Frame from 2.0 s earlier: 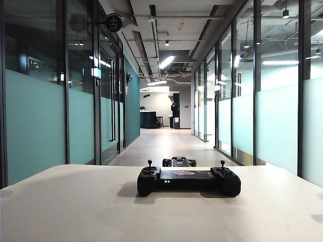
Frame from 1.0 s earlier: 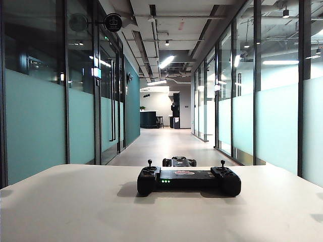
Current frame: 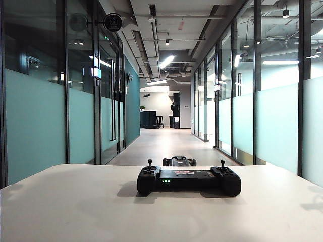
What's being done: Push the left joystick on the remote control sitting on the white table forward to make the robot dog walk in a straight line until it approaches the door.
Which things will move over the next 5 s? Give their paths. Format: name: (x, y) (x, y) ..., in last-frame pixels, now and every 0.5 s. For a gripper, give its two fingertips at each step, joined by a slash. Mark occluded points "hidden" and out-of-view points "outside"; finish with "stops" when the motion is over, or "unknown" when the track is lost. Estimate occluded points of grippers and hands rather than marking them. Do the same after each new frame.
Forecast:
robot's left gripper: outside outside (45, 63)/(45, 63) (50, 66)/(50, 66) (50, 67)/(50, 67) (72, 81)/(72, 81) (90, 94)/(90, 94) stops
robot's right gripper: outside outside outside (320, 74)/(321, 74) (303, 90)/(304, 90) (292, 105)/(293, 105) (280, 119)/(281, 119) (267, 126)/(268, 126) (259, 141)/(260, 141) (244, 149)/(244, 149) (223, 164)/(243, 163)

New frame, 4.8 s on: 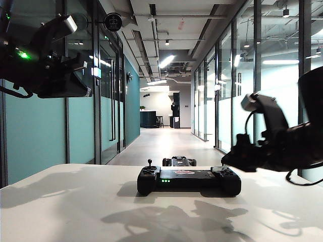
robot's left gripper: (90, 94)/(90, 94) (90, 94)/(90, 94) (90, 94)/(90, 94) (90, 94)/(90, 94) (90, 94)/(90, 94) (90, 97)/(90, 97) (90, 97)/(90, 97) (90, 97)/(90, 97) (90, 97)/(90, 97) (93, 96)/(93, 96) (106, 106)/(106, 106)
robot's right gripper: (223, 162)/(240, 162) (224, 164)/(244, 163) (222, 171)/(242, 170) (218, 172)/(238, 171) (220, 173)/(241, 172) (218, 178)/(239, 177) (218, 178)/(238, 177) (217, 183)/(238, 181) (221, 183)/(236, 181) (222, 182)/(237, 181) (223, 178)/(238, 177)

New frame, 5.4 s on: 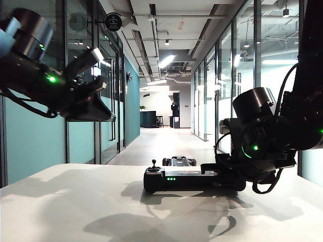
robot's left gripper: (115, 120)/(115, 120) (130, 132)/(130, 132) (134, 144)/(134, 144) (140, 151)/(140, 151) (152, 158)/(152, 158) (156, 160)/(156, 160) (158, 162)/(158, 162) (161, 161)/(161, 161) (161, 163)/(161, 163) (161, 163)/(161, 163) (161, 165)/(161, 165)

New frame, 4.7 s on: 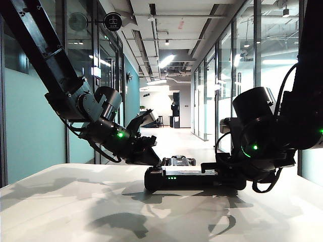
black robot dog: (179, 163) (178, 160) (178, 155) (178, 150) (177, 146) (176, 142) (175, 138) (175, 137) stops
robot's left gripper: (161, 165)/(161, 165) (161, 165)/(161, 165) (161, 165)/(161, 165) (161, 165)/(161, 165) (161, 165)/(161, 165) (161, 164)/(161, 164) (161, 164)/(161, 164) (162, 163)/(162, 163) (158, 145)/(158, 145) (151, 113)/(151, 113) (149, 108)/(149, 108)

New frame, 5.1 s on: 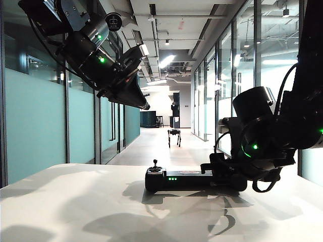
robot's left gripper: (149, 108)/(149, 108) (148, 101)/(148, 101) (142, 82)/(142, 82) (125, 58)/(125, 58) (84, 50)/(84, 50) (39, 72)/(39, 72) (12, 100)/(12, 100) (4, 112)/(4, 112) stops
robot's right gripper: (220, 177)/(245, 175) (222, 166)/(247, 164) (238, 148)/(243, 148) (242, 139)/(243, 139) (246, 129)/(247, 129) (250, 117)/(251, 117) (248, 107)/(249, 107) (257, 106)/(259, 106) (283, 97)/(284, 97) (316, 86)/(317, 86) outside

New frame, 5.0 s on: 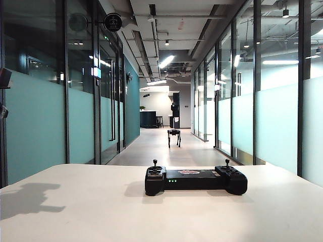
robot's left gripper: (4, 112)/(4, 112) (4, 112)/(4, 112) (4, 112)/(4, 112) (4, 112)/(4, 112) (4, 112)/(4, 112) (4, 112)/(4, 112) (4, 112)/(4, 112) outside outside outside outside

